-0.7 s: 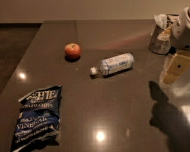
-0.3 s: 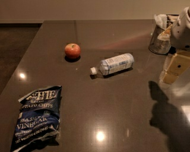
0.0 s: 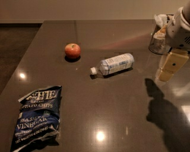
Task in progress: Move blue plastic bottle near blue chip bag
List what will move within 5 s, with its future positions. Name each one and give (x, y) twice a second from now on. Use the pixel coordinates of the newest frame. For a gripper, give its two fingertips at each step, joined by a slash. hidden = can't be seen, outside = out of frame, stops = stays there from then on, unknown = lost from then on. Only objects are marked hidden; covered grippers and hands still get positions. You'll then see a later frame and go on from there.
clear plastic bottle with blue label: (114, 65) (114, 65) (114, 65) (114, 65) (113, 65) (113, 66) (113, 67) (109, 68) (103, 72) (97, 85) (93, 96)
robot gripper: (159, 83)/(154, 37) (148, 79)/(144, 36) (138, 75)/(133, 37) (130, 76)/(123, 41) (126, 75)/(119, 47) (123, 75)/(118, 54) (120, 75)/(116, 62) (117, 76)/(113, 62) (113, 81)/(108, 65) (108, 95)/(103, 78) (104, 106)/(98, 88)

